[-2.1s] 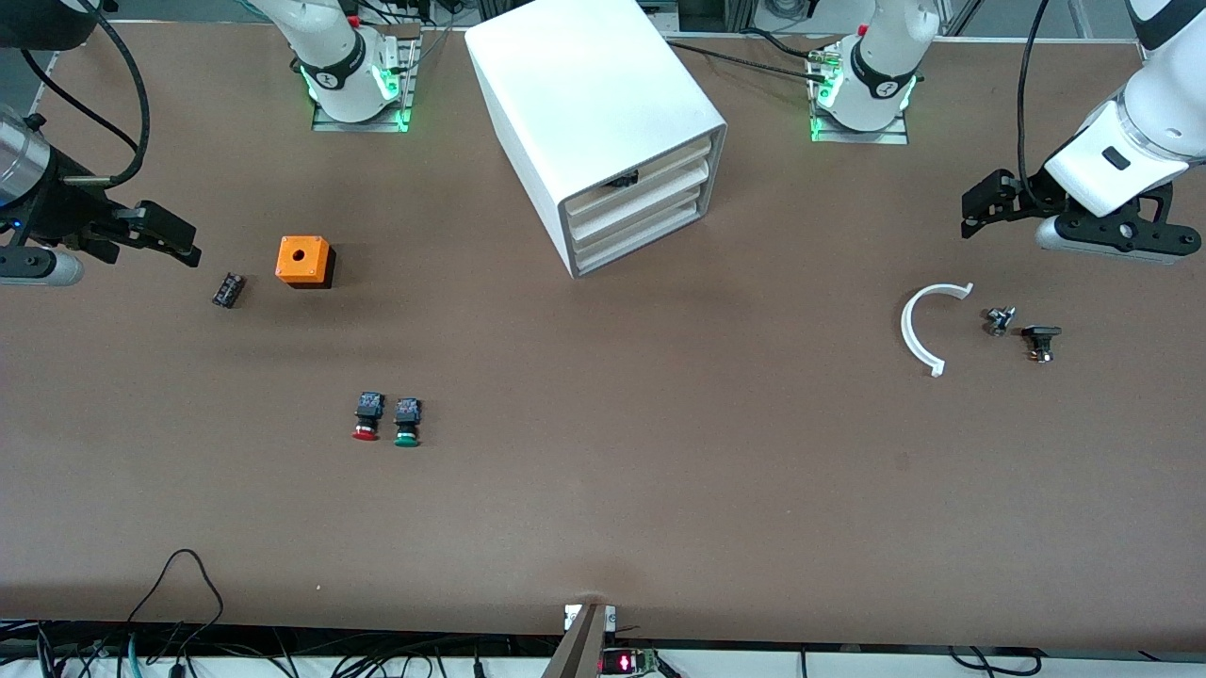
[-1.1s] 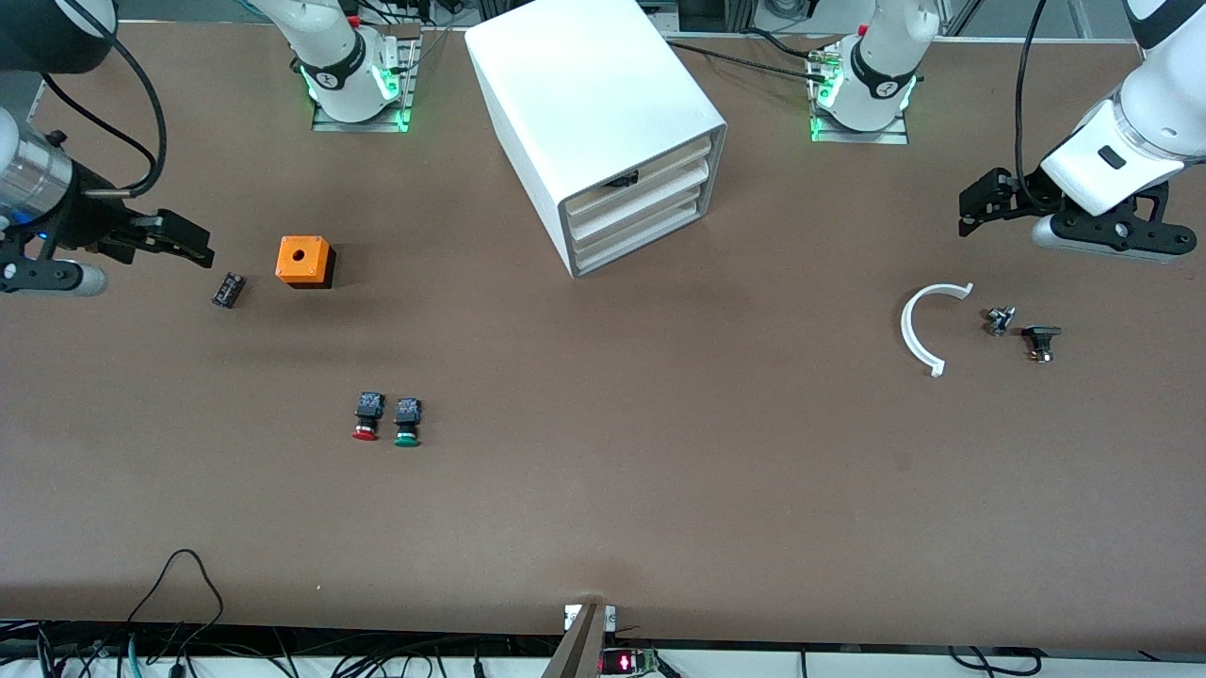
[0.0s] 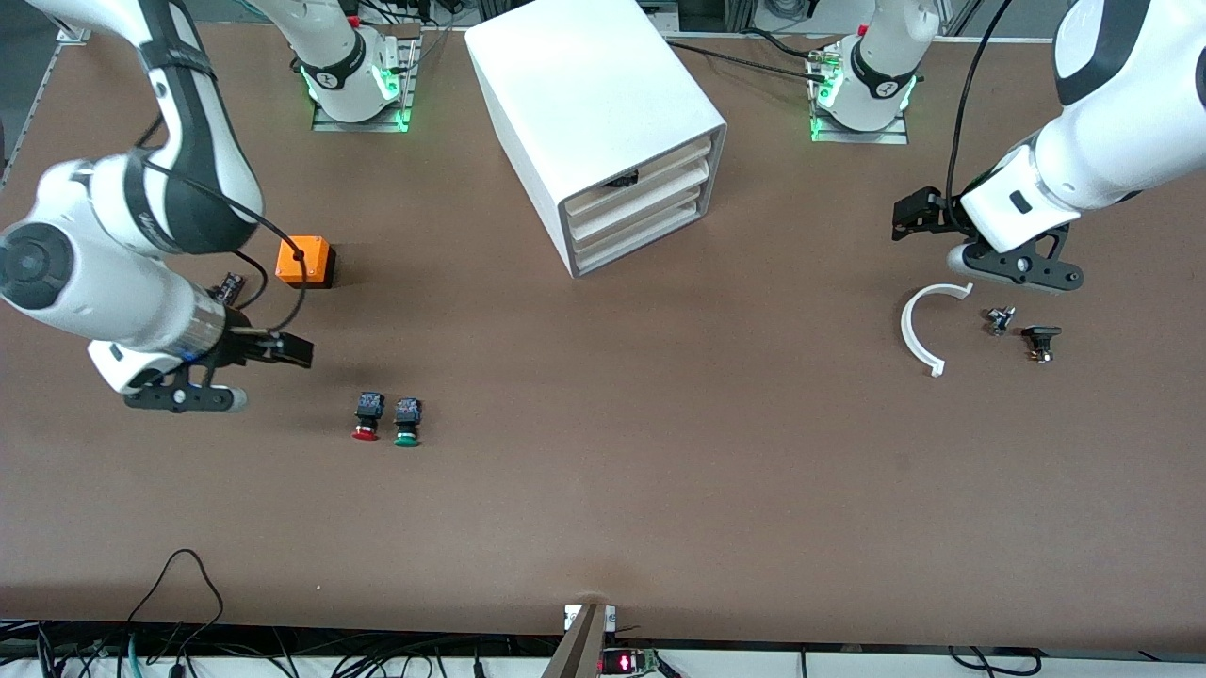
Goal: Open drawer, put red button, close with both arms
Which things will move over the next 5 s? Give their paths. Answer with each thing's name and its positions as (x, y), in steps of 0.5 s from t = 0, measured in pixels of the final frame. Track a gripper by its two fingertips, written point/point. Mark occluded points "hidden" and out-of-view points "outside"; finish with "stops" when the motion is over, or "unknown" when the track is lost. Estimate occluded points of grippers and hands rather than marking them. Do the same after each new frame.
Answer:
red push button: (367, 416) (367, 416) (367, 416) (367, 416) (367, 416) (367, 416) (355, 420) (339, 416) (370, 408) (407, 395) (502, 349)
white drawer: (603, 143) (603, 143) (603, 143) (603, 143) (603, 143) (603, 143) (603, 143) (609, 152) (645, 203) (673, 247) (673, 247)
robot's left gripper: (895, 234)/(960, 249) (812, 230)/(865, 250) (719, 219)/(757, 243) (673, 217)/(696, 245) (676, 192)/(687, 221) (665, 179)/(670, 198) (662, 177)/(665, 188) (667, 189)/(668, 193) (706, 244)/(707, 247) (734, 287)/(736, 295) (766, 286)/(780, 314)
robot's right gripper: (246, 360)/(306, 362) (298, 390)/(351, 394) (320, 403)/(369, 407) (331, 406)/(378, 411) (342, 405)/(382, 410) (359, 406)/(379, 408) (349, 409)/(370, 411) (334, 402)/(357, 407) (367, 387)/(391, 395) (406, 373)/(429, 386) (505, 328)/(525, 345)

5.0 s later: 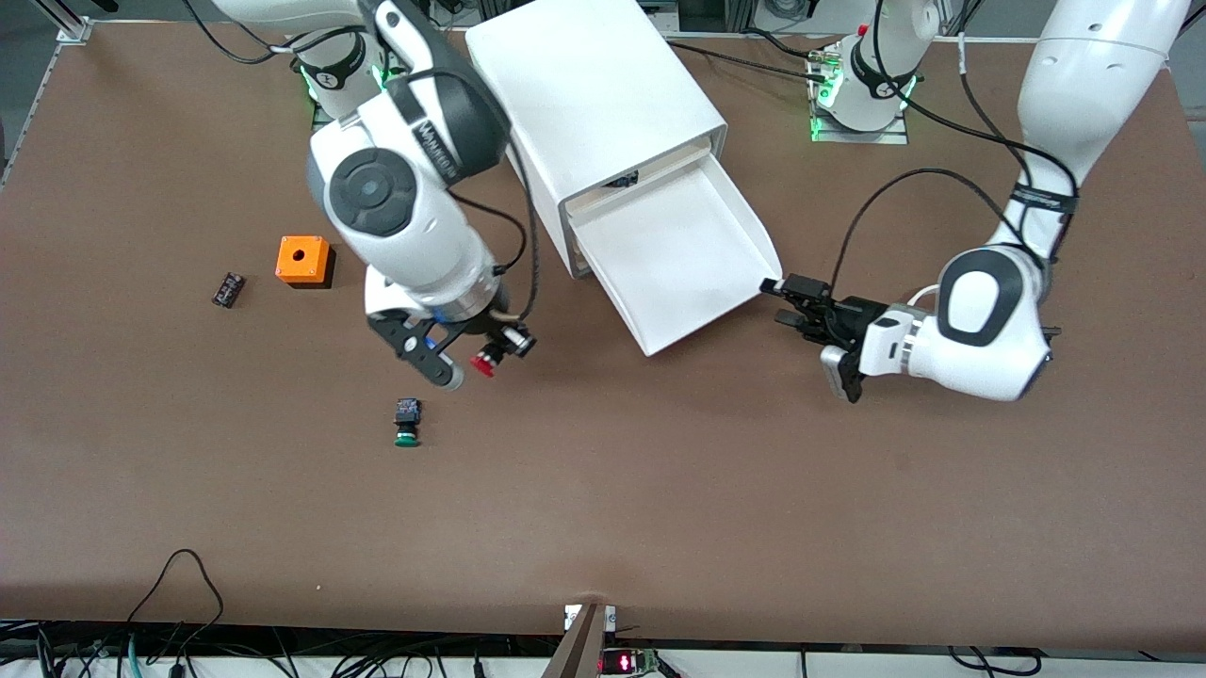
red push button: (496, 352) (572, 313) (636, 305) (667, 311) (680, 316) (682, 318) (682, 318) (680, 316) (676, 313) (671, 309) (654, 287)
white drawer: (673, 247) (673, 247) (673, 247) (673, 247) (673, 247) (673, 247) (673, 247) (671, 245) (668, 241) (665, 237) (650, 217)
robot's left gripper: (760, 286)/(773, 313) (836, 292)/(869, 320) (925, 275)/(985, 303) (967, 285)/(1036, 307) (941, 293)/(1013, 306) (944, 294)/(1016, 306) (919, 326)/(988, 329) (826, 347)/(885, 335) (735, 339)/(786, 319) (698, 336)/(747, 314) (671, 308)/(719, 289)
robot's right gripper: (497, 332)/(518, 349) (579, 294)/(595, 314) (644, 291)/(656, 312) (677, 298)/(685, 319) (689, 304)/(696, 324) (684, 297)/(697, 339) (644, 300)/(663, 351) (499, 330)/(532, 381) (371, 355)/(420, 384) (259, 351)/(315, 361) (207, 344)/(272, 348)

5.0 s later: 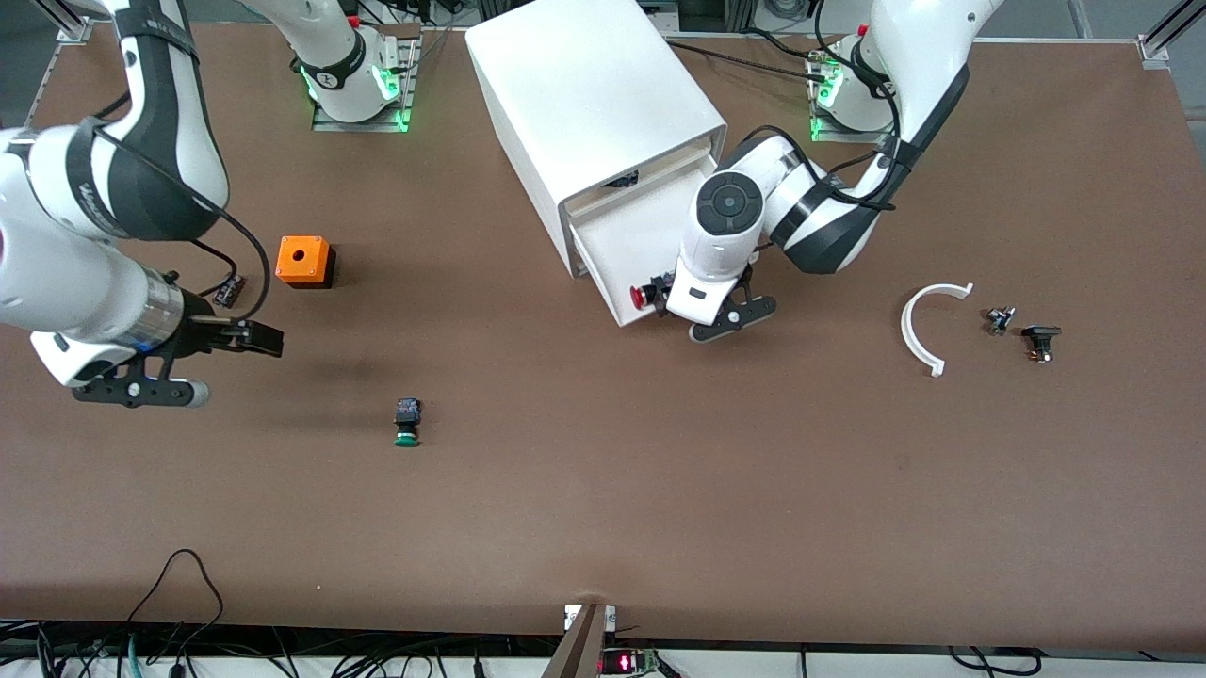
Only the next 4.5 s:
red push button: (656, 290) (635, 250) (622, 224) (612, 212) stops
white drawer: (652, 220) (629, 182) (614, 158) (606, 147) stops
robot's left gripper: (673, 310)/(721, 291) (653, 270)/(702, 254) (639, 243)/(687, 225) (627, 225)/(676, 209) (626, 219)/(675, 203) (629, 237)/(680, 221) (720, 256)/(781, 249) (865, 276)/(937, 283) (1006, 274)/(1085, 281) (990, 260)/(1064, 268)
robot's right gripper: (212, 346)/(276, 350) (158, 320)/(226, 325) (153, 293)/(224, 296) (123, 290)/(197, 295) (110, 284)/(186, 288) (91, 285)/(169, 289) stops

